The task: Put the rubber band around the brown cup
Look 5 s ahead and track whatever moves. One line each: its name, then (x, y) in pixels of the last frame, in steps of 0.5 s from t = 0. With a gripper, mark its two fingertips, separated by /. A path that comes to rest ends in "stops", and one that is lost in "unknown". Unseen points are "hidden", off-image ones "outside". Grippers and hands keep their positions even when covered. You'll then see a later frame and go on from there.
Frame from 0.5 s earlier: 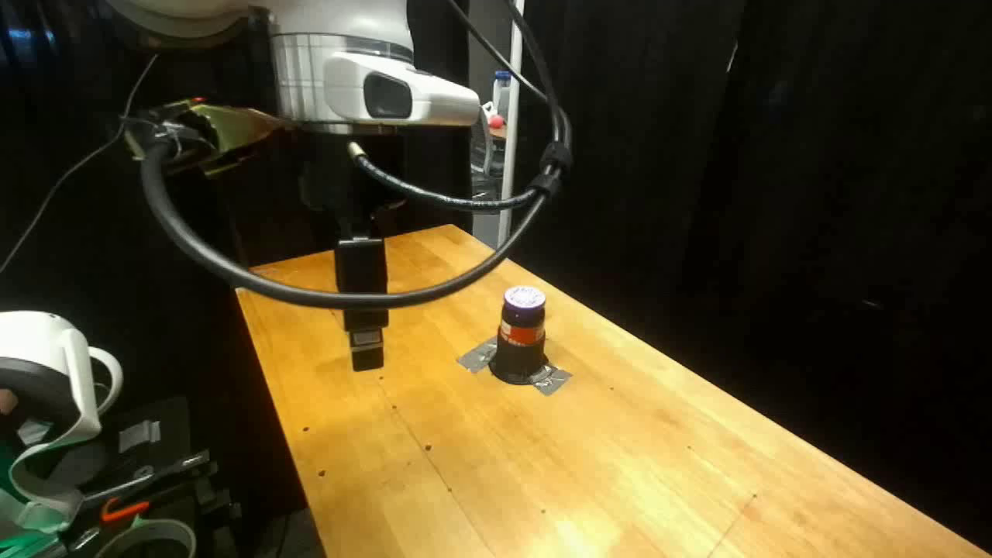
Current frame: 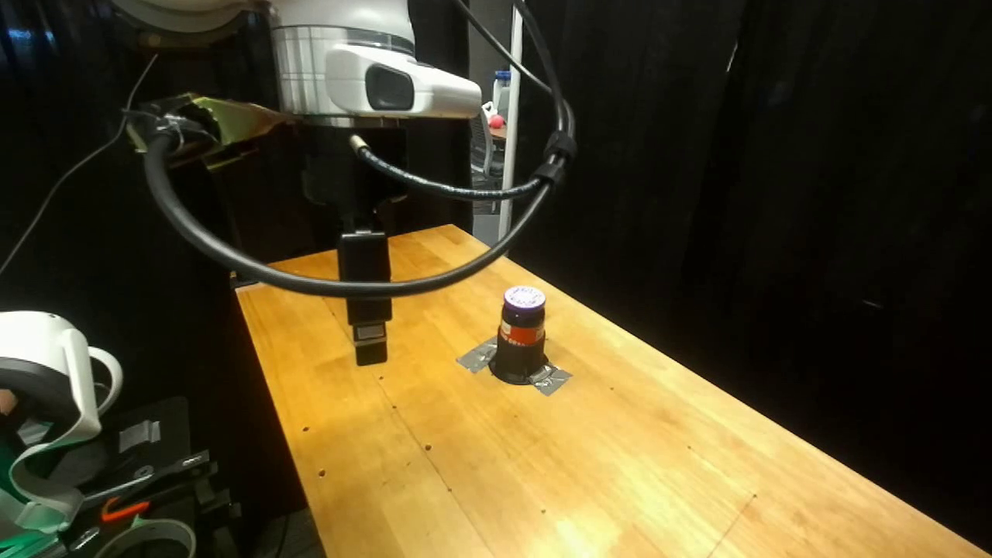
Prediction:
rubber band: (364, 324) (435, 277) (502, 238) (550, 247) (549, 266) (545, 284) (542, 300) (547, 292) (546, 291) (538, 298) (529, 298)
gripper: (374, 361)/(366, 313) (424, 313)/(400, 278) (530, 259)/(489, 238) (577, 271)/(536, 250) (575, 291)/(539, 267) (568, 319)/(534, 292) (553, 325)/(521, 296) (563, 313)/(530, 285) (562, 313)/(529, 285) (553, 320)/(521, 292) (545, 321)/(513, 292)

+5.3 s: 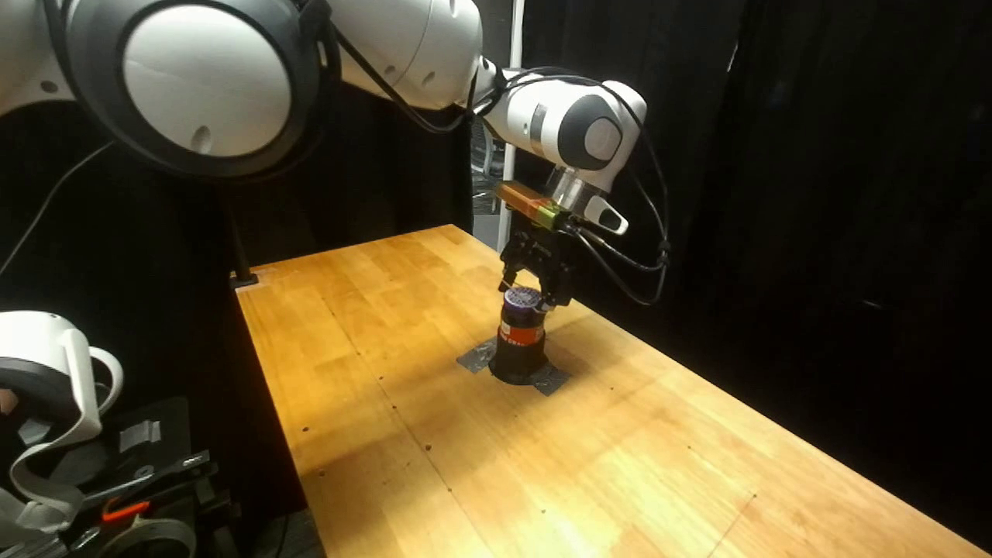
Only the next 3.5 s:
rubber band: (522, 296) (515, 302) (505, 314) (500, 323) (506, 316) (512, 309) stops
gripper: (536, 322)/(505, 294) (524, 326)/(495, 298) (509, 338)/(488, 314) (496, 345)/(490, 338) (506, 351)/(505, 350) (517, 333)/(516, 332) (509, 318)/(508, 318) (500, 312)/(500, 312)

